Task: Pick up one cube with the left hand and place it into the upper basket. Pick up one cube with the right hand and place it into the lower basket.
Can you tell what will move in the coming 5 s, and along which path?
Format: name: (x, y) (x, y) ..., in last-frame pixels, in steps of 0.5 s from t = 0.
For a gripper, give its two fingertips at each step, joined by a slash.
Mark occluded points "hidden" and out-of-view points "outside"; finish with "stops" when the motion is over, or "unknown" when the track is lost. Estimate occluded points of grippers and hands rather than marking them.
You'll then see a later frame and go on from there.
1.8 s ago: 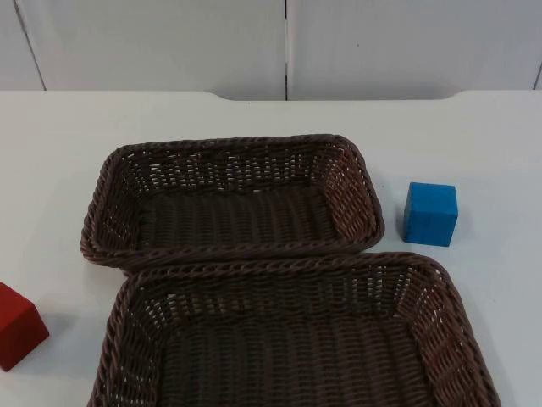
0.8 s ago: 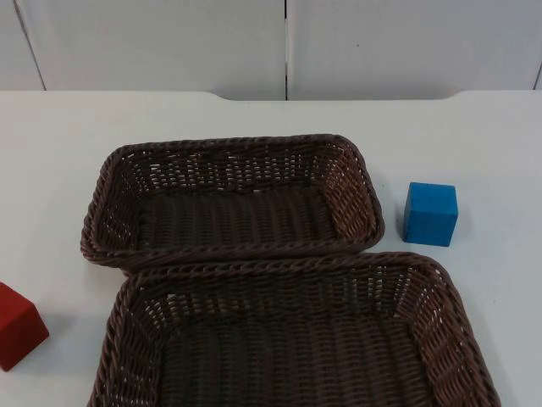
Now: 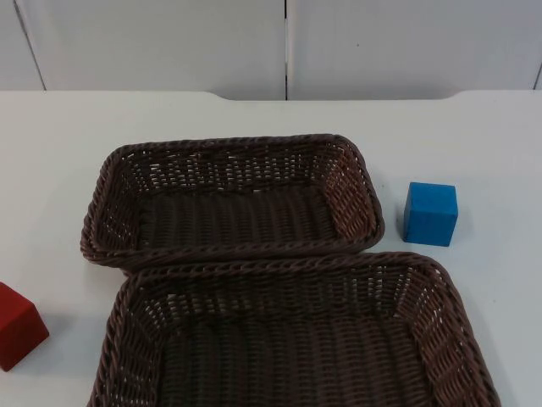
robot's left gripper: outside outside/(7, 196) outside/(54, 216) outside/(59, 227) outside/(72, 227) outside/(76, 226) outside/(17, 235) outside/(19, 313) outside/(30, 343) outside/(20, 350) outside/(12, 314)

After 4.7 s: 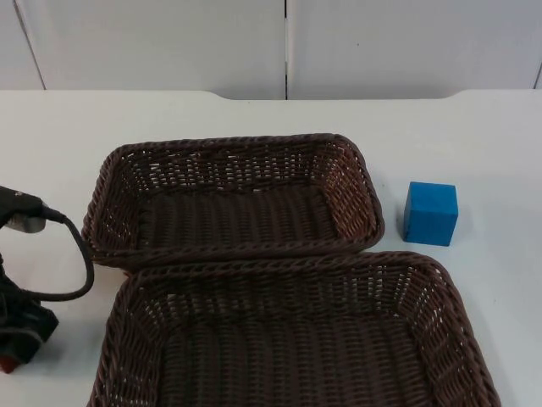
red cube: (11, 328) hidden hidden (15, 227) (82, 175) (129, 141) (191, 170) (206, 197) (208, 207) stops
robot's left gripper: outside/(20, 353) outside/(2, 262) outside outside/(9, 234) (60, 164)/(106, 175) (124, 136)/(165, 145) (181, 168)/(218, 178) (192, 210)/(226, 223) (187, 207)/(233, 224) (176, 119)/(241, 141) (160, 40)/(233, 62)

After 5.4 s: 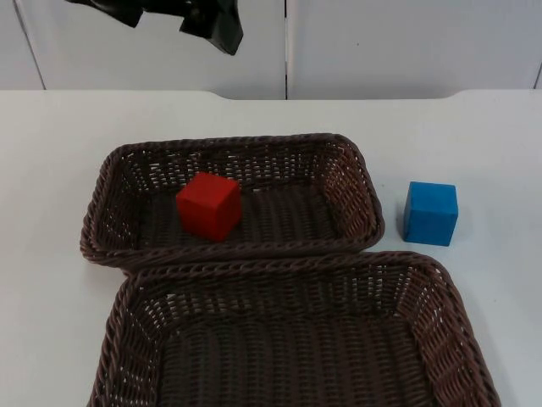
robot's left gripper: (148, 17)/(225, 38) (123, 15)/(204, 36) (74, 23)/(163, 47) outside/(94, 70) outside/(17, 78) outside outside outside outside stops
robot's right gripper: outside outside outside outside outside outside outside outside (506, 97)/outside (437, 124)/(511, 121) (405, 183)/(470, 182)

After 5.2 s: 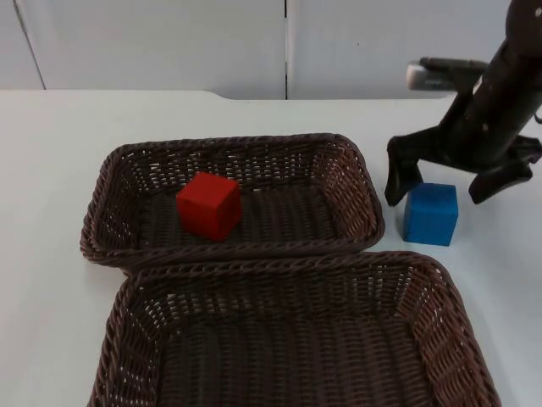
blue cube: (430, 214) (430, 214) (450, 165) (472, 107) (420, 125) (350, 162) (293, 205) (293, 270) (294, 335) (293, 374) (289, 373)
robot's right gripper: (400, 198)/(464, 197) (405, 204)/(453, 204) (421, 155)/(457, 155) (446, 78)/(484, 77) (435, 96)/(472, 90) (344, 137)/(378, 121) (237, 197)/(271, 165) (234, 277)/(265, 238) (246, 342)/(274, 298) (256, 365)/(283, 320) (250, 395)/(281, 343)

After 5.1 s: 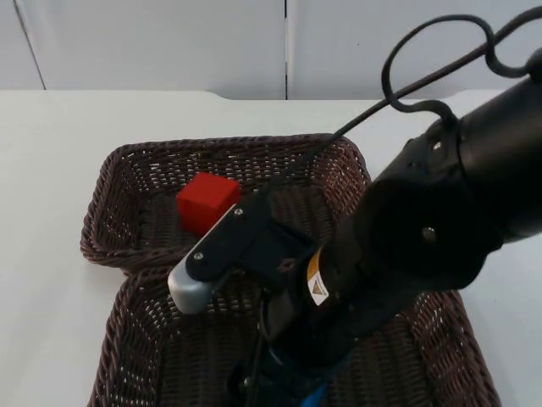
robot's right gripper: (245, 403)/(285, 336) (218, 282)/(273, 213) (231, 115)/(304, 49) (315, 46)/outside (511, 52)/outside outside outside outside outside outside outside

